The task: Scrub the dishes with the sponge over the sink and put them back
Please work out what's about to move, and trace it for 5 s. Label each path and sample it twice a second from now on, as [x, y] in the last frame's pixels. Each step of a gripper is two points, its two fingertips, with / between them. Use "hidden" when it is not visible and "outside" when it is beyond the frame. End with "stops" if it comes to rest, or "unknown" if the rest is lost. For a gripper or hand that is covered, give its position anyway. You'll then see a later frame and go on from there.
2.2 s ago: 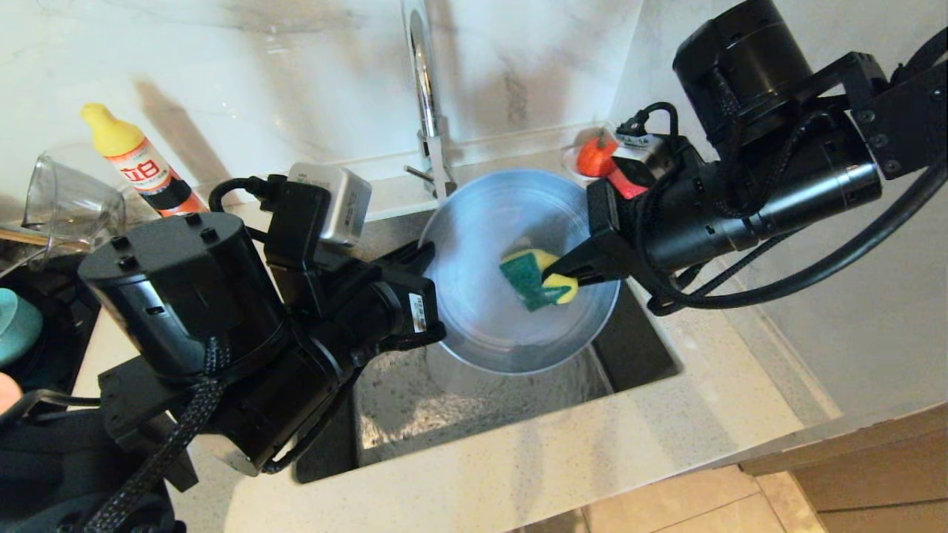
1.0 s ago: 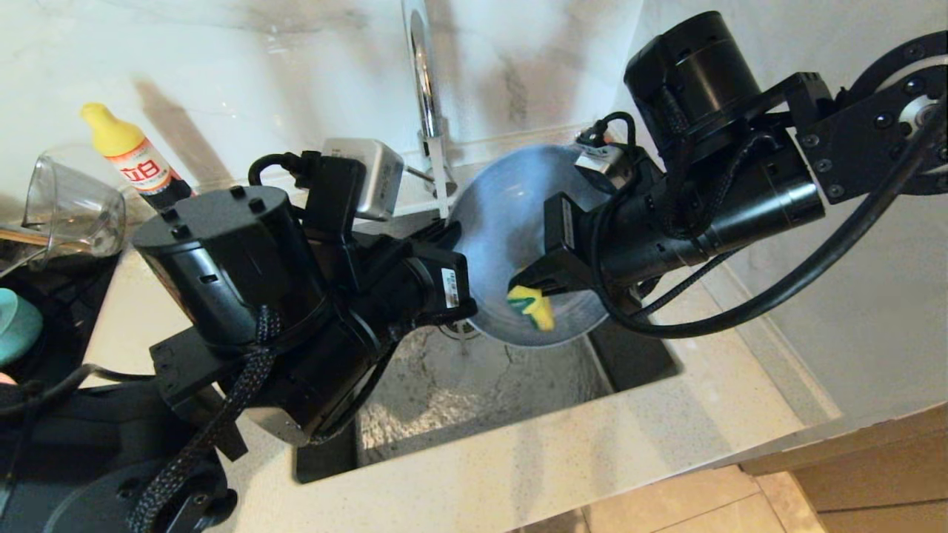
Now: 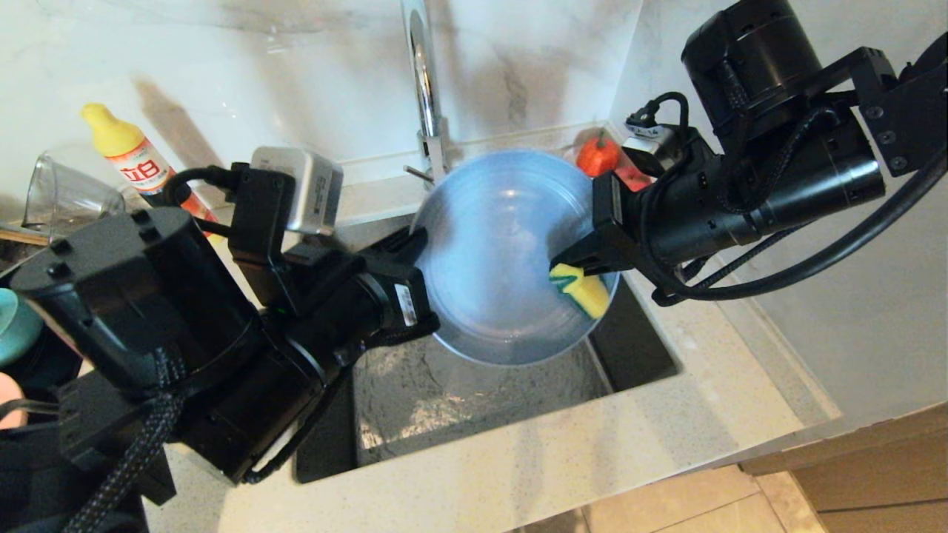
blue plate: [514, 258] [534, 246] [544, 308] [520, 313] [513, 320] [511, 330] [504, 333] [491, 324] [478, 316] [465, 294] [452, 262]
yellow and green sponge: [579, 287] [551, 301] [549, 291] [580, 283] [581, 280] [574, 278] [586, 265] [627, 235] [667, 206] [698, 212] [724, 243]
robot's left gripper: [419, 233]/[420, 233] [432, 218]/[433, 218] [455, 285]/[456, 285] [432, 288]/[433, 288] [395, 228]/[396, 228] [427, 276]/[429, 276] [405, 299]/[406, 299] [370, 282]/[371, 282] [394, 297]/[395, 297] [398, 299]/[399, 299] [392, 266]/[393, 266]
robot's right gripper: [561, 265]/[563, 265] [533, 288]/[534, 288] [521, 273]/[523, 274] [562, 259]/[563, 260] [555, 283]/[556, 284] [543, 263]/[545, 264] [569, 245]/[570, 246] [599, 219]/[600, 220] [648, 187]/[649, 188] [718, 213]/[719, 215] [728, 249]/[729, 250]

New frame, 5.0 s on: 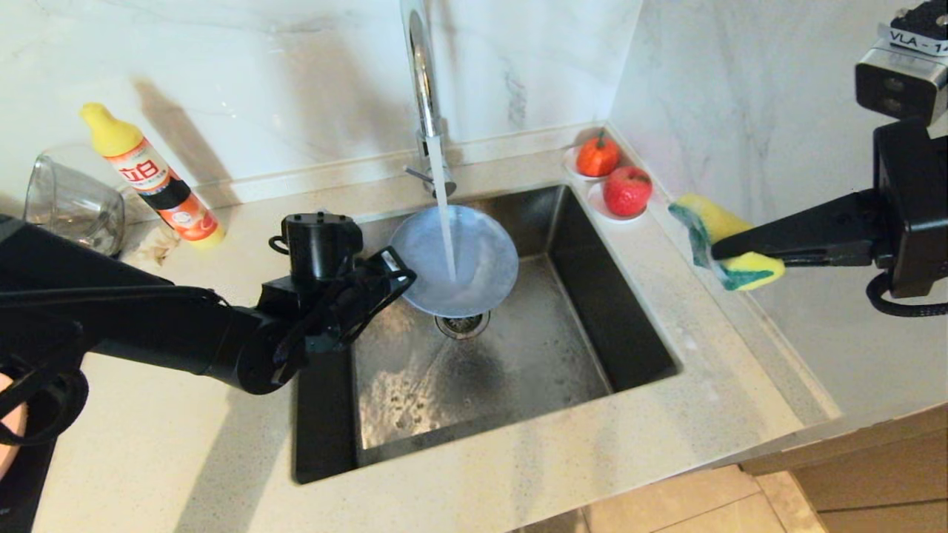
blue plate: [452, 262] [443, 278] [435, 293] [431, 296] [437, 275] [443, 253] [420, 253] [377, 242] [355, 242] [349, 260] [326, 260]
yellow and green sponge: [724, 243] [720, 253] [717, 264] [714, 274] [714, 284] [714, 293] [715, 301] [715, 319] [716, 333] [719, 339] [715, 345]
robot's left gripper: [392, 266]/[393, 266] [400, 283]/[401, 282] [388, 304]/[388, 304] [362, 280]/[362, 280] [352, 236]/[353, 236] [361, 234]/[362, 233] [360, 262]/[361, 261] [306, 227]/[307, 227] [276, 207]/[277, 208] [279, 230]/[280, 230] [255, 229]/[256, 230]
robot's right gripper: [728, 249]/[729, 250] [731, 270]/[731, 271] [726, 281]/[727, 282] [719, 284]/[719, 285] [722, 294]/[723, 295] [720, 302]/[720, 303] [720, 308]/[721, 309] [720, 332]/[720, 333] [721, 346]/[722, 347] [727, 351]/[728, 351] [721, 359]/[722, 360]

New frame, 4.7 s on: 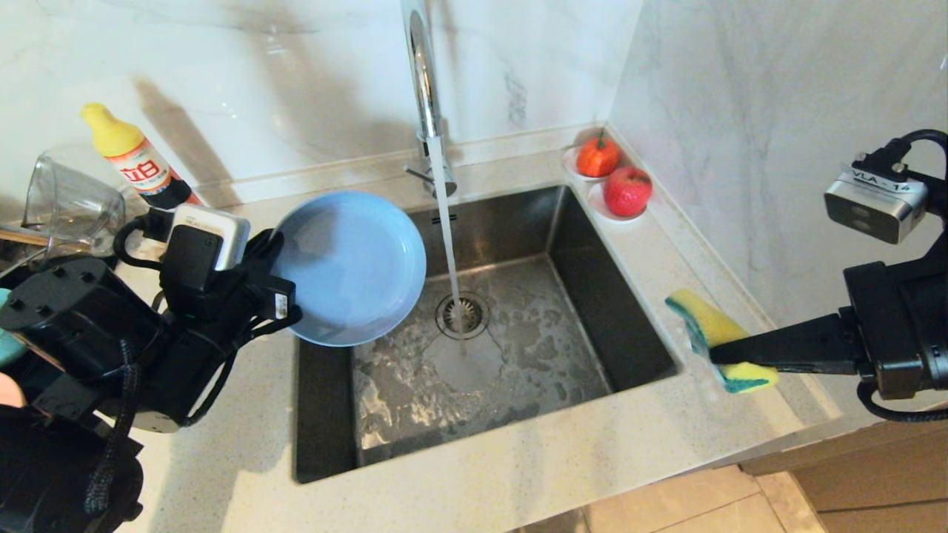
blue plate: [347, 268] [308, 254] [261, 244] [174, 272] [156, 335] [154, 348] [153, 361] stops
yellow and green sponge: [720, 342] [711, 348] [705, 352] [696, 353] [692, 348] [701, 349] [709, 349] [713, 345] [717, 341] [720, 339] [724, 342]
robot's left gripper: [277, 236]/[278, 236] [223, 227]/[225, 227] [178, 241]/[179, 240] [76, 277]/[77, 277] [63, 352]/[65, 351] [70, 387]/[71, 386] [48, 401]/[82, 374] [43, 329]/[103, 289] [200, 236]/[202, 236] [262, 196]/[263, 196] [22, 207]/[24, 207]
robot's right gripper: [724, 354]/[725, 355] [715, 358]/[716, 359] [707, 366]/[708, 366] [701, 367]/[702, 368] [697, 362]/[698, 362] [705, 361]/[706, 362] [714, 362]/[715, 363] [719, 359]/[720, 360] [721, 355]/[722, 355] stops

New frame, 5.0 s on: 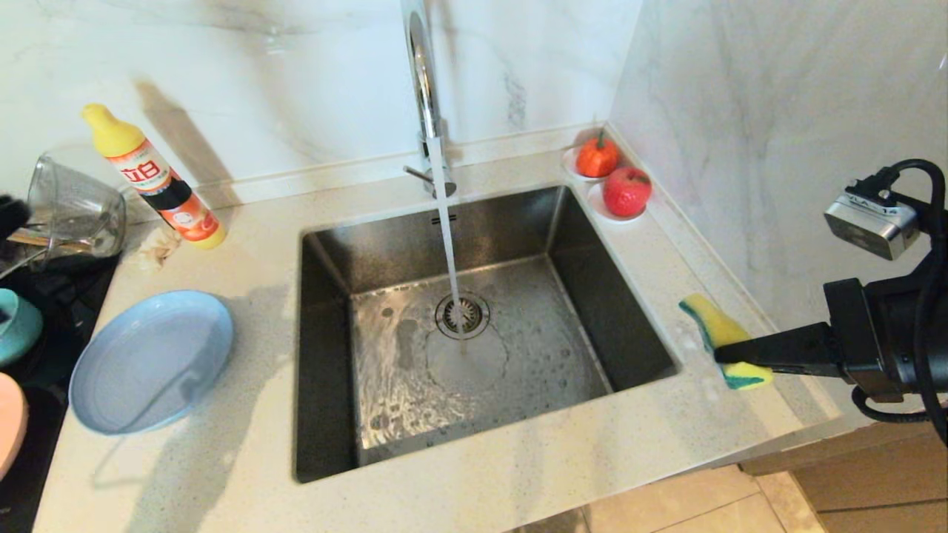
yellow and green sponge: [724, 342] [739, 347] [754, 352] [792, 376] [833, 412] [865, 480] [867, 524] hidden hidden hidden hidden
robot's left gripper: [22, 207]/[24, 207] outside outside stops
robot's right gripper: [728, 355]/[729, 355] [734, 361]/[735, 362] [759, 369]/[760, 369] [794, 384]/[796, 384] [836, 434]/[837, 434] [878, 507]/[879, 505] outside outside outside outside [848, 494]/[849, 493]

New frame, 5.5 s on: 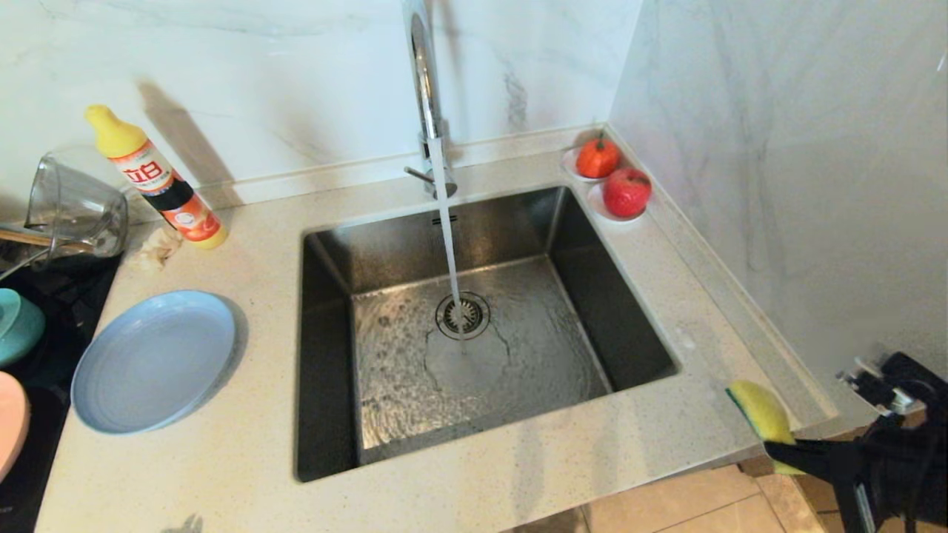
yellow and green sponge: [767, 426] [745, 396] [725, 369] [718, 359] [712, 349] stops
robot's right gripper: [776, 447]/[777, 446] [742, 407]/[743, 406] [731, 384]/[732, 384] [712, 376]/[713, 376] [711, 362]/[712, 362] [703, 363]/[724, 356] [692, 366]/[740, 350] [685, 362]/[742, 342] [709, 327]/[738, 318] [748, 334]/[749, 334] [802, 411]/[804, 410]

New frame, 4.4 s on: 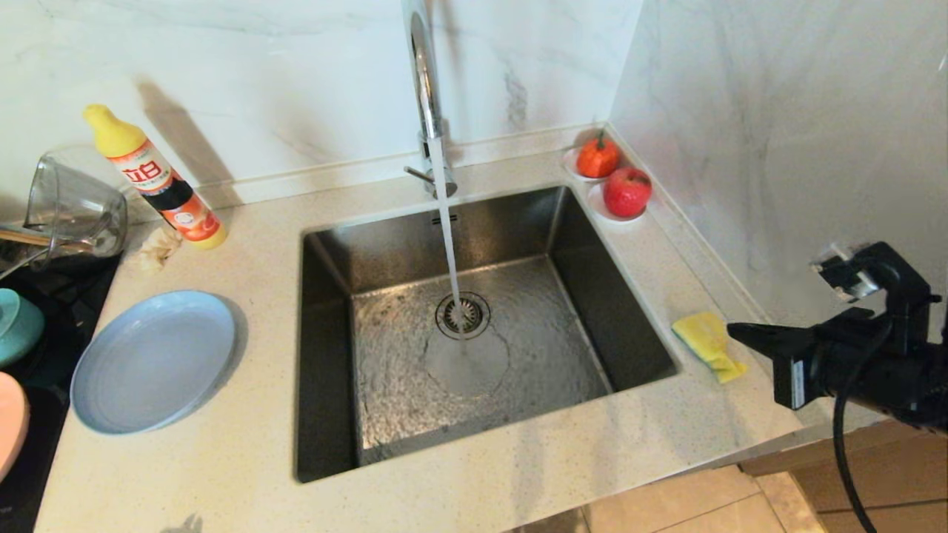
robot's left gripper: outside outside outside outside outside outside outside outside outside [168, 312]/[169, 312] [339, 281]/[339, 280]
robot's right gripper: [738, 328]/[740, 328] [790, 392]/[791, 391] [850, 474]/[851, 473] outside outside stops

